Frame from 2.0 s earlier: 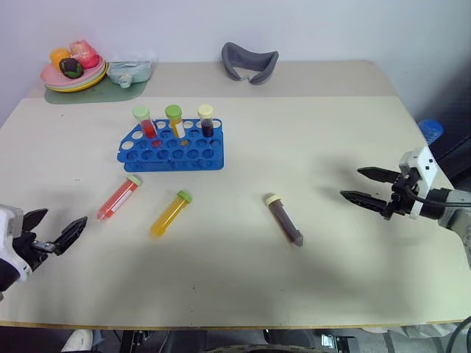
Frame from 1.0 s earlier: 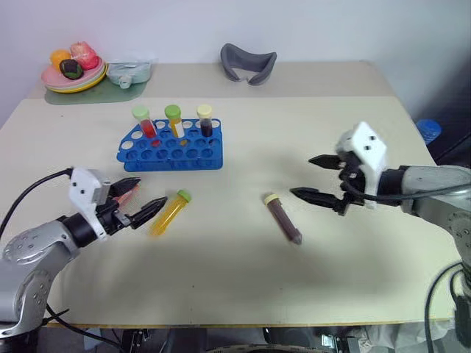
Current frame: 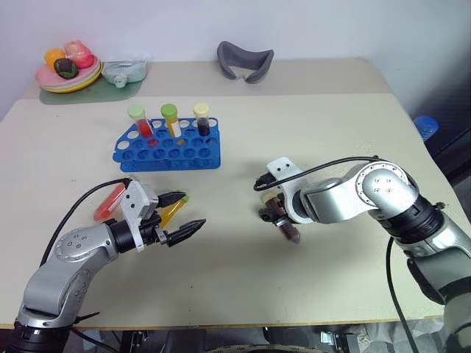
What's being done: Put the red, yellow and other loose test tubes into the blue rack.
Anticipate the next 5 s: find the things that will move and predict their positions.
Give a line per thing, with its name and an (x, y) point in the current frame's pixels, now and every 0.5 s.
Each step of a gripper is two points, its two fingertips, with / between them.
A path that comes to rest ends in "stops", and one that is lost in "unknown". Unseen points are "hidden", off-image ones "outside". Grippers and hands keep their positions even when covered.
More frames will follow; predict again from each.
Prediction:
dark brown test tube with cream cap: (284, 220) (284, 220) (285, 218) (288, 218) (288, 217) (228, 140) (194, 116) (193, 132) (196, 133) (200, 140) (206, 142)
left gripper: (187, 193)/(206, 219) (186, 195)/(206, 221) (185, 194)/(206, 221) (185, 193)/(205, 219) (183, 194)/(204, 220) (143, 179)/(169, 199) (117, 168)/(149, 179) (114, 166)/(146, 176) (114, 165)/(147, 174) (118, 165)/(150, 174) (149, 164)/(179, 180)
right gripper: (286, 204)/(260, 215) (286, 205)/(261, 214) (281, 204)/(267, 210) (285, 204)/(272, 211) (284, 202)/(271, 209) (230, 126)/(213, 138) (197, 101)/(178, 107) (195, 115)/(177, 121) (199, 115)/(182, 122) (207, 95)/(177, 110) (253, 132)/(233, 162)

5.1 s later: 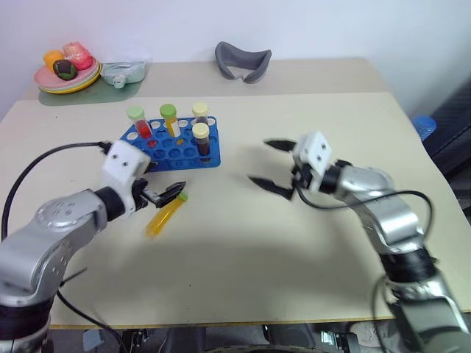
yellow test tube with green cap: (171, 213) (171, 213) (171, 213) (171, 213) (170, 213) (165, 198) (157, 146) (166, 127) (175, 129) (174, 132) (173, 134)
left gripper: (157, 163)/(186, 182) (152, 196)/(183, 211) (159, 201)/(188, 215) (156, 203)/(182, 217) (159, 205)/(179, 215) (159, 194)/(173, 200) (151, 143)/(168, 148) (157, 123)/(176, 123) (165, 123)/(185, 123) (164, 126)/(184, 125) (163, 128)/(182, 126)
right gripper: (263, 142)/(247, 176) (267, 184)/(265, 226) (265, 197)/(265, 241) (264, 199)/(264, 243) (264, 201)/(265, 245) (264, 200)/(265, 244) (264, 193)/(260, 234) (263, 168)/(245, 199) stops

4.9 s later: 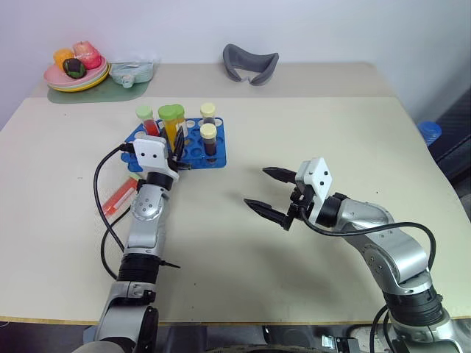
yellow test tube with green cap: (172, 134) (174, 134) (178, 140) (177, 145) stops
red test tube with pale green cap: (119, 197) (119, 197) (119, 197) (119, 197) (119, 197) (119, 197) (119, 197) (116, 198) (101, 199) (93, 179) (117, 123)
left gripper: (163, 128)/(182, 126) (166, 128)/(185, 126) (169, 135)/(187, 135) (150, 126)/(186, 131) (91, 116)/(134, 128) (100, 143)/(136, 156) (108, 170)/(138, 183) (111, 188)/(129, 197) (101, 190)/(114, 197) (91, 168)/(106, 173) (106, 114)/(126, 113)
right gripper: (262, 169)/(244, 199) (262, 169)/(244, 199) (261, 168)/(243, 198) (261, 168)/(242, 198) (261, 166)/(243, 196) (258, 172)/(243, 206) (256, 178)/(243, 215) (255, 183)/(244, 222) (254, 185)/(244, 223) (250, 184)/(240, 224) (248, 181)/(237, 220)

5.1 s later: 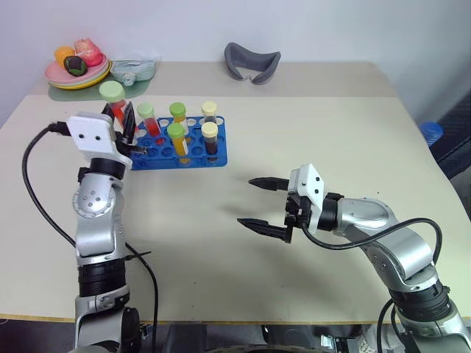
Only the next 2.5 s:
red test tube with pale green cap: (121, 112) (132, 136) (140, 136) (142, 140) (144, 145) (146, 148)
left gripper: (109, 103)/(130, 101) (121, 127)/(141, 123) (130, 126)/(148, 124) (113, 133)/(137, 134) (94, 141)/(124, 146) (75, 159)/(110, 168)
right gripper: (248, 181)/(237, 219) (249, 179)/(237, 216) (250, 177)/(238, 214) (262, 174)/(248, 209) (277, 170)/(262, 202) (302, 160)/(284, 188)

